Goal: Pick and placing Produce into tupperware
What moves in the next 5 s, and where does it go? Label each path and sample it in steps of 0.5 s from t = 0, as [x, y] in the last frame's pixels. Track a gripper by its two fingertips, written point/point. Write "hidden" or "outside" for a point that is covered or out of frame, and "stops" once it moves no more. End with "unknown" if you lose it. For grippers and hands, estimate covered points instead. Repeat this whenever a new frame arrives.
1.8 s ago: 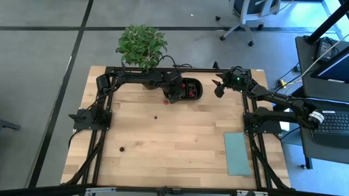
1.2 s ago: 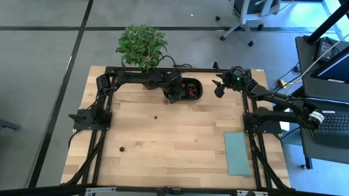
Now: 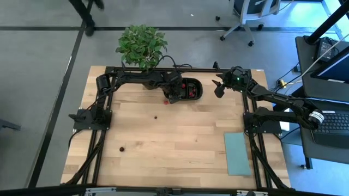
robot's left gripper: [175, 89]/[177, 95] [177, 91]/[178, 98] [170, 104]/[173, 110] [162, 99]/[168, 102] [163, 101]/[169, 104] [163, 100]/[169, 103] [163, 100]/[169, 103] [164, 101]/[169, 103] [165, 101]/[168, 103] [165, 106]/[168, 108] [170, 111]/[172, 114]

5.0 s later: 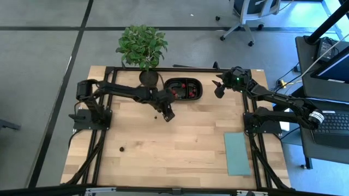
robot's left gripper: [170, 111]/[172, 114] [174, 92]/[176, 95] [175, 90]/[176, 93] [174, 90]/[175, 94] [174, 91]/[176, 94] [174, 90]/[176, 94] [174, 90]/[176, 94] [175, 95]/[176, 101] [162, 109]/[163, 115] [159, 115]/[160, 120] [156, 115]/[158, 120]

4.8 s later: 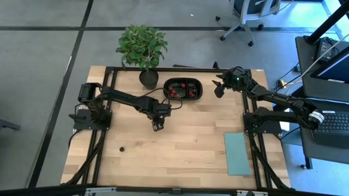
robot's left gripper: [157, 115]/[159, 120] [155, 115]/[157, 120] [156, 116]/[157, 119] [156, 117]/[156, 118] [158, 119]/[158, 121] [176, 113]/[176, 114] [183, 88]/[183, 90] [180, 91]/[181, 93] [181, 90]/[182, 92] [181, 90]/[182, 93] [175, 89]/[177, 94]

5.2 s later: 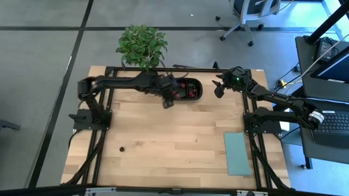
dark round fruit: [122, 149] [122, 149] [122, 149] [122, 149] [122, 149] [122, 149] [122, 149] [122, 149] [132, 148] [157, 140] [177, 115]
robot's left gripper: [170, 90]/[171, 96] [154, 112]/[156, 117] [137, 128]/[142, 134] [126, 139]/[132, 144] [125, 143]/[131, 147] [125, 143]/[129, 146] [126, 143]/[128, 145] [127, 144]/[127, 144] [135, 149]/[135, 149] [160, 139]/[160, 139] [177, 111]/[177, 111]

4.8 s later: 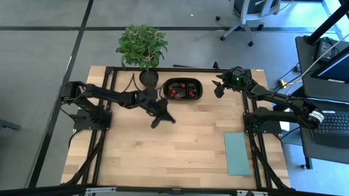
dark round fruit: [173, 121] [184, 103] [191, 99] [192, 99] [192, 101] [193, 102] [193, 102] stops
robot's left gripper: [174, 120]/[174, 120] [182, 102]/[182, 103] [190, 97]/[190, 97] [190, 98]/[190, 98] [190, 100]/[190, 100] [191, 103]/[191, 103] stops
robot's right gripper: [212, 81]/[216, 76] [212, 78]/[215, 73] [206, 84]/[209, 79] [201, 99]/[201, 92] [200, 107]/[199, 100] [198, 107]/[197, 100] [193, 110]/[192, 103] [191, 108]/[191, 101] stops

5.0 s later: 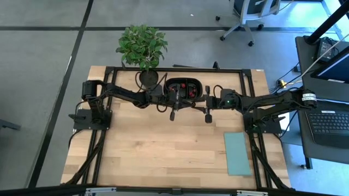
dark round fruit: [194, 105] [194, 103] hidden hidden hidden hidden hidden hidden hidden hidden [191, 90]
robot's left gripper: [192, 104]/[192, 105] [192, 103]/[192, 106] [191, 99]/[191, 106] [180, 109]/[180, 114] [169, 113]/[169, 119] [169, 114]/[169, 119] [171, 113]/[171, 119] [157, 99]/[158, 105] [146, 100]/[147, 106] [143, 100]/[144, 107] [140, 99]/[141, 106]
robot's right gripper: [191, 107]/[191, 102] [191, 105]/[192, 101] [197, 90]/[199, 87] [194, 89]/[196, 86] [191, 90]/[193, 87] [191, 91]/[193, 88] [191, 91]/[193, 88] [191, 92]/[193, 88] [190, 91]/[192, 87] [189, 88]/[191, 84] [200, 83]/[203, 79]

